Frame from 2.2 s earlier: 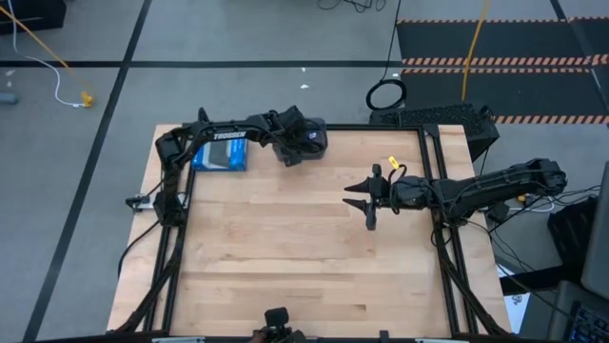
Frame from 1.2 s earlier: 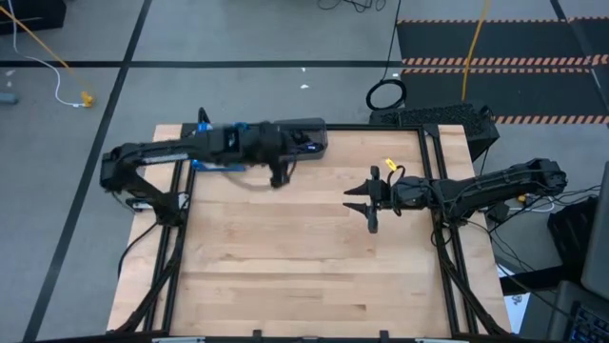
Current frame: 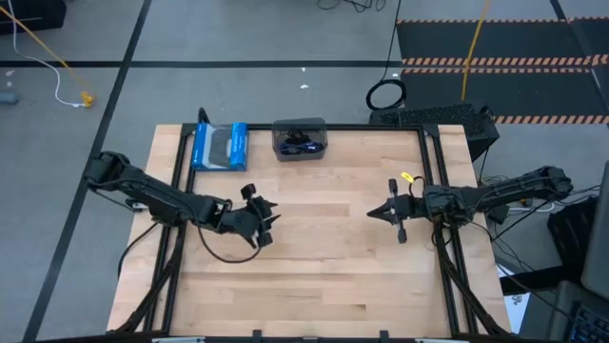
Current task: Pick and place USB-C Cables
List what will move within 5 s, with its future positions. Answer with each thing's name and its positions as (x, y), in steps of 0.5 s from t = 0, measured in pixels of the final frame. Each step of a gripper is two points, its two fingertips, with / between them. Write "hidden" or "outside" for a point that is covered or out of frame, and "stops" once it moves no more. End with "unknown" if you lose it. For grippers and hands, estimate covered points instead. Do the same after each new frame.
robot's left gripper: (278, 205)/(281, 215) (271, 203)/(273, 213) (264, 203)/(266, 213) (261, 210)/(262, 221) (250, 215)/(250, 218) (245, 213)/(245, 214) (245, 213)/(245, 213) (245, 214)/(245, 214) (246, 207)/(246, 207) (239, 200)/(239, 200) (238, 203)/(238, 203)
robot's right gripper: (368, 214)/(368, 213) (375, 215)/(375, 215) (379, 214)/(379, 214) (383, 213)/(383, 213) (383, 213)/(383, 213) (384, 213)/(384, 213) (381, 209)/(381, 209) stops

